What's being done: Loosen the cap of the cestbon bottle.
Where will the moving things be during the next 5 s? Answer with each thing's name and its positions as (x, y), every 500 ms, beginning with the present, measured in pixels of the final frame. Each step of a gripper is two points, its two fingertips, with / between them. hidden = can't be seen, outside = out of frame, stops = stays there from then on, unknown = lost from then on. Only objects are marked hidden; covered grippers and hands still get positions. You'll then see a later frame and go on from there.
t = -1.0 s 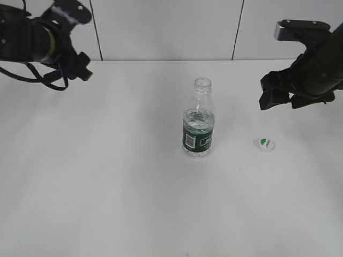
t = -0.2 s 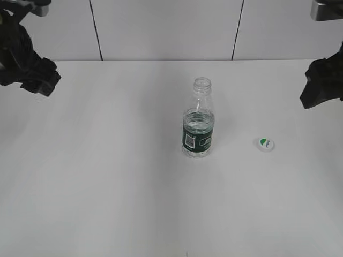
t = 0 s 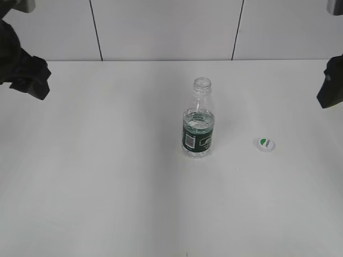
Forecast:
robot's left gripper: (12, 77)/(41, 88) outside outside outside outside outside outside outside stops
robot's right gripper: (325, 102)/outside outside outside outside outside outside outside outside stops

